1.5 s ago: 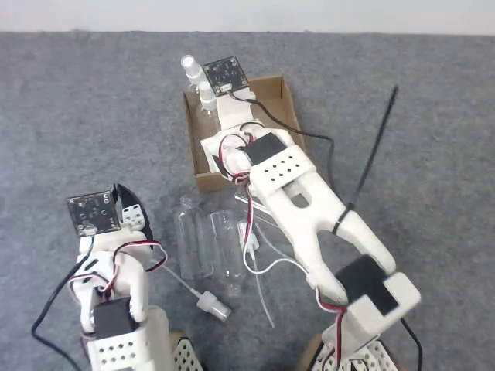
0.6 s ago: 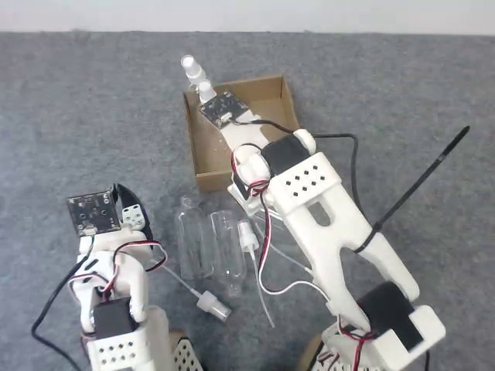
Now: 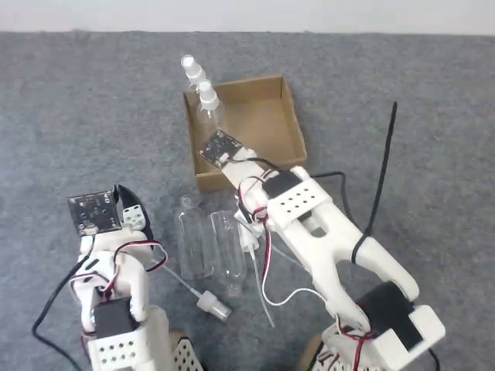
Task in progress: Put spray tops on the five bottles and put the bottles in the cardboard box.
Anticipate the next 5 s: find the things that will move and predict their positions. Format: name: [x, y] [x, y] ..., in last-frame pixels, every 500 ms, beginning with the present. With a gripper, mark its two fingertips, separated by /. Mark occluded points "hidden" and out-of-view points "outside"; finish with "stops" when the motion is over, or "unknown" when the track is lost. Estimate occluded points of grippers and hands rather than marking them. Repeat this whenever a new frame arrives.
clear plastic bottle: [265, 211] [262, 211] [258, 210] [249, 184] [266, 164] [299, 171] [336, 192] [357, 209] [362, 216] stops
white spray top with tube: [295, 260] [294, 262] [294, 263] [269, 251] [250, 232] [254, 227] [271, 231] [290, 237] [292, 241] stops
right gripper: [245, 223]/[268, 199] [245, 223]/[267, 199] [244, 223]/[265, 199] [242, 203]/[266, 183] [249, 168]/[284, 162] [280, 161]/[316, 173] [319, 178]/[350, 202] [342, 195]/[371, 219] [345, 200]/[377, 229] [352, 197]/[392, 232] [360, 191]/[405, 230]

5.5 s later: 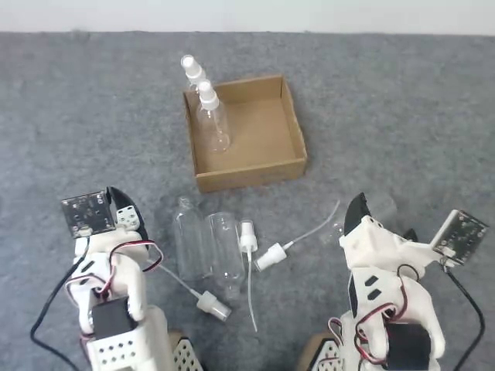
right gripper: [363, 192]/[412, 230] [356, 199]/[403, 223] [348, 223]/[393, 222] [350, 237]/[384, 213] [356, 239]/[374, 204] [356, 238]/[365, 200] [353, 239]/[360, 201] [355, 240]/[366, 203] [353, 241]/[376, 209] [346, 237]/[377, 211] [347, 240]/[370, 209]

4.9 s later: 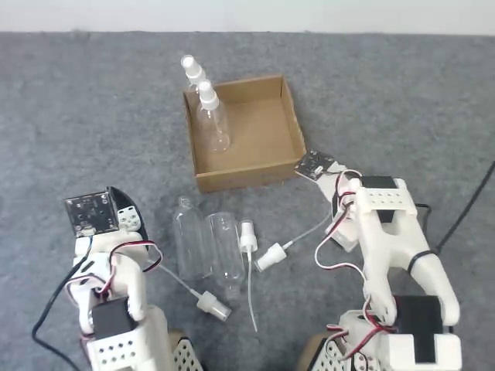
clear plastic bottle: hidden hidden hidden hidden [355, 227] [352, 231] [352, 228] [355, 228] [360, 228] [366, 229] [367, 229]
left gripper: [105, 189]/[109, 186] [105, 189]/[109, 186] [105, 189]/[109, 186] [105, 189]/[109, 186] [105, 189]/[109, 186] [107, 189]/[111, 186] [118, 187]/[122, 185] [138, 192]/[147, 190] [165, 201]/[181, 199] [192, 210]/[215, 209] [210, 221]/[235, 221]
right gripper: [346, 240]/[370, 209] [353, 240]/[371, 210] [345, 248]/[368, 223] [333, 244]/[360, 225] [325, 237]/[356, 224] [326, 218]/[362, 209] [326, 216]/[363, 209] [330, 215]/[367, 209] [337, 214]/[374, 210] [343, 213]/[380, 212] [344, 213]/[381, 212]

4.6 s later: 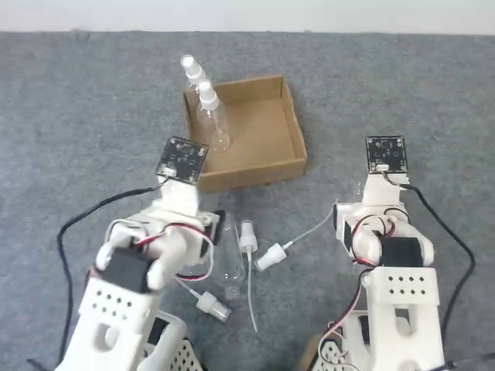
clear plastic bottle: [367, 229] [367, 229] [367, 229] [367, 229] [367, 229] [367, 229] [367, 229] [367, 229] [367, 229] [362, 228] [345, 224]
clear plastic bottle: [190, 241] [189, 241] [188, 241] [185, 241] [181, 242] [178, 242] hidden hidden [178, 242] hidden [178, 242]
clear plastic bottle: [226, 254] [223, 254] [219, 255] [216, 256] [211, 256] stops
white spray top with tube: [249, 267] [248, 267] [248, 267] [245, 267] [240, 265] [236, 264] [231, 249] [226, 234] [217, 221] [208, 207] [192, 190]
white spray top with tube: [193, 291] [192, 292] [191, 293] [188, 297] [182, 305] [177, 312] stops
left gripper: [197, 212]/[222, 211] [213, 223]/[238, 224] [229, 234]/[255, 236] [235, 239]/[259, 241] [234, 238]/[254, 241] [234, 238]/[250, 240] [225, 223]/[242, 224] [217, 208]/[234, 209] [205, 196]/[227, 195] [194, 186]/[217, 184] [174, 174]/[197, 169]
right gripper: [344, 213]/[381, 212] [344, 213]/[381, 212] [344, 213]/[381, 212] [344, 213]/[381, 212] [344, 213]/[381, 212] [344, 213]/[381, 212] [344, 213]/[381, 212] [344, 213]/[381, 212] [343, 212]/[381, 211] [335, 204]/[376, 205] [320, 205]/[361, 201]

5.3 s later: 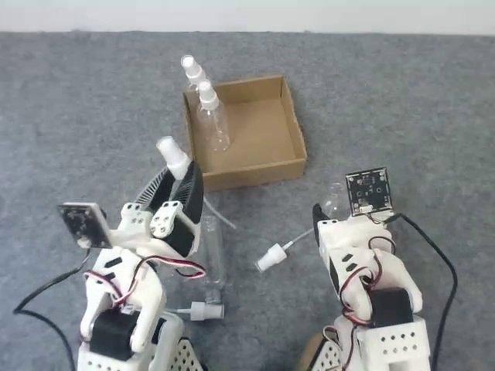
clear plastic bottle: [342, 222] [327, 226] [316, 222] [302, 227] [298, 221] [294, 217] stops
white spray top with tube: [190, 181] [176, 145] [204, 151] [208, 153] [213, 154] [215, 153] [218, 154] [224, 157] stops
left gripper: [169, 165]/[194, 161] [148, 138]/[179, 130] [176, 143]/[208, 138] [181, 144]/[213, 139] [187, 145]/[218, 141] [189, 144]/[219, 141] [192, 145]/[224, 142] [197, 147]/[230, 144] [202, 149]/[233, 146] [201, 148]/[232, 146] [198, 147]/[229, 144]
right gripper: [316, 204]/[357, 199] [301, 211]/[342, 202] [291, 207]/[331, 198] [276, 218]/[312, 199] [274, 215]/[304, 192] [268, 211]/[298, 187] [265, 209]/[294, 185] stops

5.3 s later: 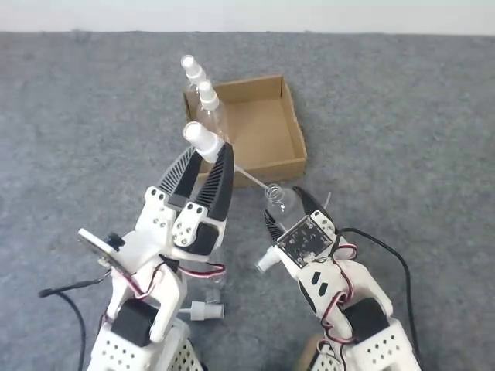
white spray top with tube: [222, 156] [238, 165] [256, 177] [266, 186] [268, 190] [268, 193] [265, 191] [263, 190] [269, 197] stops
left gripper: [196, 146]/[227, 143] [214, 155]/[245, 154] [234, 165]/[265, 168] [247, 173]/[275, 178] [249, 176]/[276, 181] [249, 179]/[276, 184] [251, 185]/[279, 192] [254, 189]/[283, 199] [246, 183]/[274, 191] [242, 178]/[260, 183] [258, 186]/[267, 191]

